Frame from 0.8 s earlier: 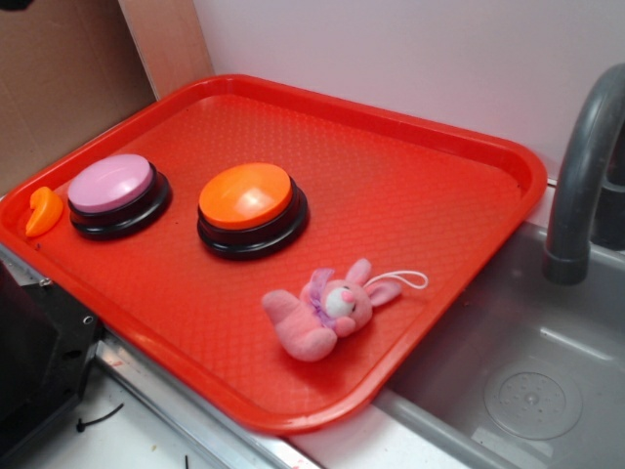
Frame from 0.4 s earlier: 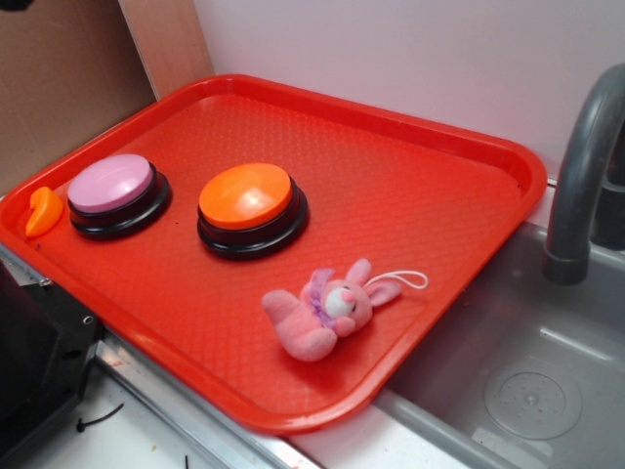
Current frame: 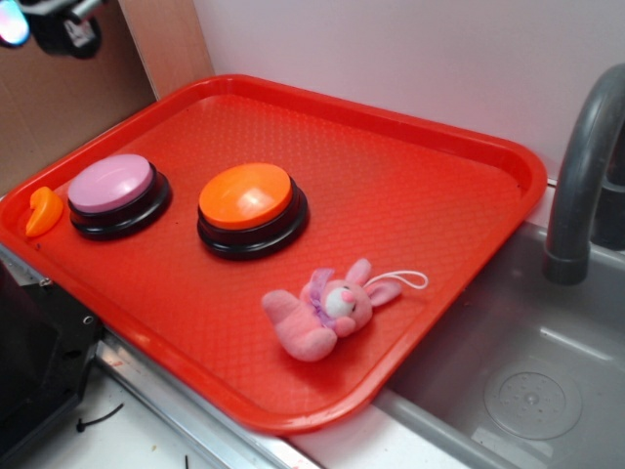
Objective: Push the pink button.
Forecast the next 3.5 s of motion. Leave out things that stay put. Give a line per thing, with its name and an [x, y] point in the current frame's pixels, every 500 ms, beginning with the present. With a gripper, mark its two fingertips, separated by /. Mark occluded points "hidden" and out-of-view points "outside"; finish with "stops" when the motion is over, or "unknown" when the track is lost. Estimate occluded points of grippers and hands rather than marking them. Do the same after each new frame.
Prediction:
robot's right gripper: [41, 75]/[96, 84] [89, 155]/[145, 159] [117, 184]/[169, 193] [120, 184]/[171, 194] [106, 164]/[160, 174] [100, 151]/[155, 162] [94, 135]/[150, 146] [90, 124]/[147, 135]

